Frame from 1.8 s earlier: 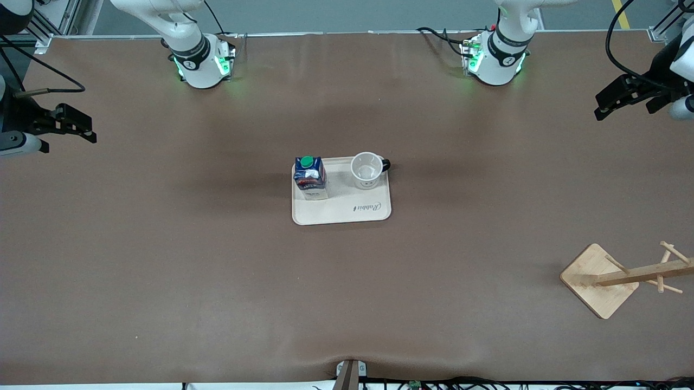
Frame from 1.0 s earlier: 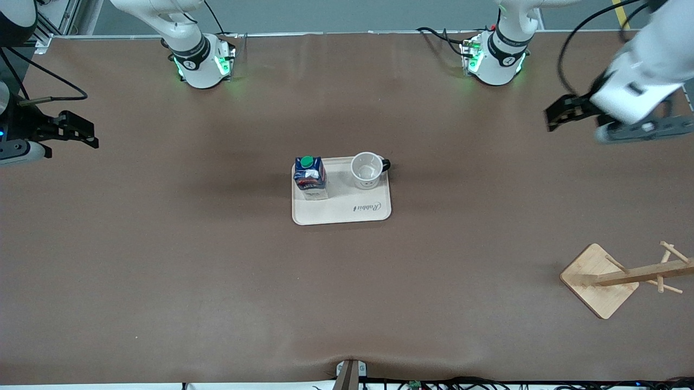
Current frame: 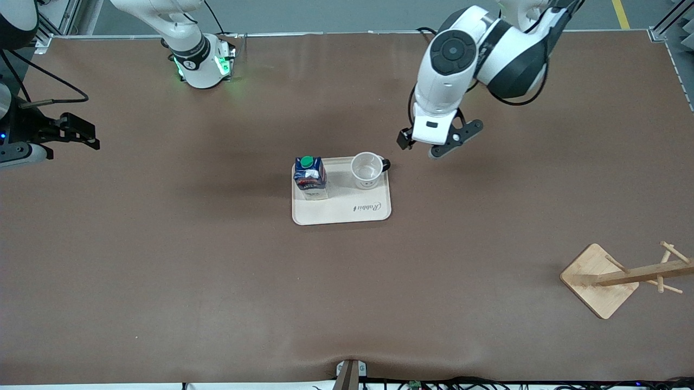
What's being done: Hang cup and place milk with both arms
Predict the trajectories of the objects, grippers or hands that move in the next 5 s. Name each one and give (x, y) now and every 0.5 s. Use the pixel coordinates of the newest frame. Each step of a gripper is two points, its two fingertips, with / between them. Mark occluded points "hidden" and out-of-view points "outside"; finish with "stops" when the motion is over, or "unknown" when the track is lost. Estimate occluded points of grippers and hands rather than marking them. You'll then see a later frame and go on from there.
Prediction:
white smiley mug: (368, 170) (368, 170) (368, 170) (367, 172) (364, 176) (374, 183) (407, 198) (460, 206) (517, 212) (573, 217) (605, 212)
robot's left gripper: (409, 145)/(437, 127) (380, 146)/(399, 125) (371, 155)/(381, 134) (369, 162)/(374, 145) (367, 160)/(368, 158) (377, 167)/(378, 166) (409, 179)/(410, 177) (478, 200)/(480, 199) (543, 212)/(546, 212) (601, 214)/(604, 214) (634, 211)/(637, 212)
robot's right gripper: (54, 155)/(97, 146) (54, 155)/(97, 146) (56, 156)/(98, 148) (59, 158)/(101, 149) (66, 164)/(108, 153) (79, 187)/(119, 176) (125, 185)/(164, 177) (223, 185)/(257, 180) (283, 173)/(315, 173) (283, 172)/(316, 171) (293, 172)/(324, 173)

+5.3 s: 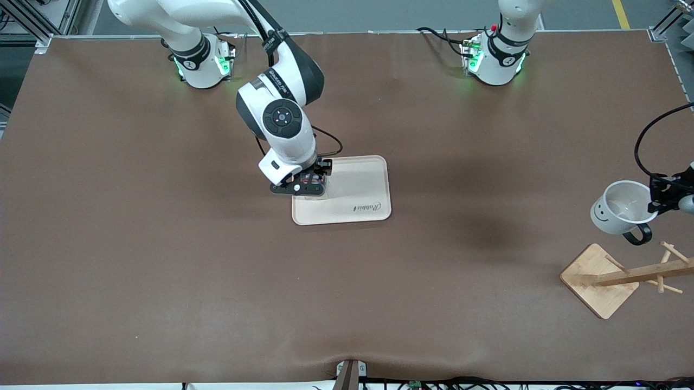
blue milk carton: (310, 178) (284, 171) (193, 180) (131, 182) (137, 180) (142, 178) stops
white smiley mug: (622, 209) (633, 213) (649, 218) (660, 224) (654, 238) (648, 252) stops
robot's left gripper: (652, 209)/(655, 210) (662, 214)/(666, 215) (680, 218)/(683, 219) (691, 220)/outside (686, 224)/outside (664, 217)/outside (629, 198)/(669, 191) (616, 187)/(660, 181) (581, 158)/(632, 154) (590, 132)/(638, 125) (595, 121)/(640, 114)
robot's right gripper: (297, 174)/(320, 175) (265, 162)/(290, 165) (165, 178)/(190, 180) (103, 182)/(126, 184) (115, 178)/(135, 181) (114, 174)/(133, 177) (120, 172)/(143, 175) (114, 174)/(143, 177) (82, 180)/(117, 183) (54, 184)/(95, 185) (38, 174)/(82, 175)

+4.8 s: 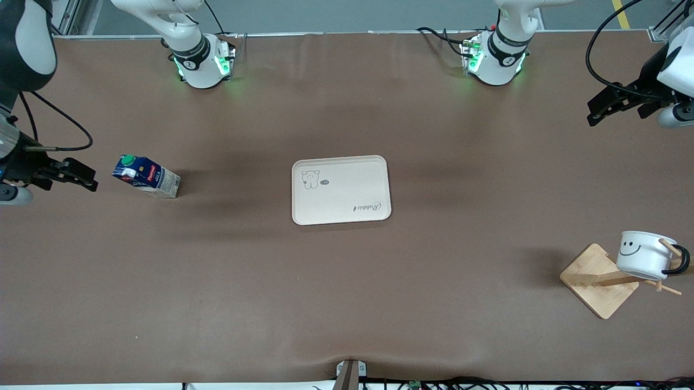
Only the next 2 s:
robot's right gripper: (51, 186)/(94, 187) (31, 160)/(76, 162) (6, 132)/(54, 132) stops

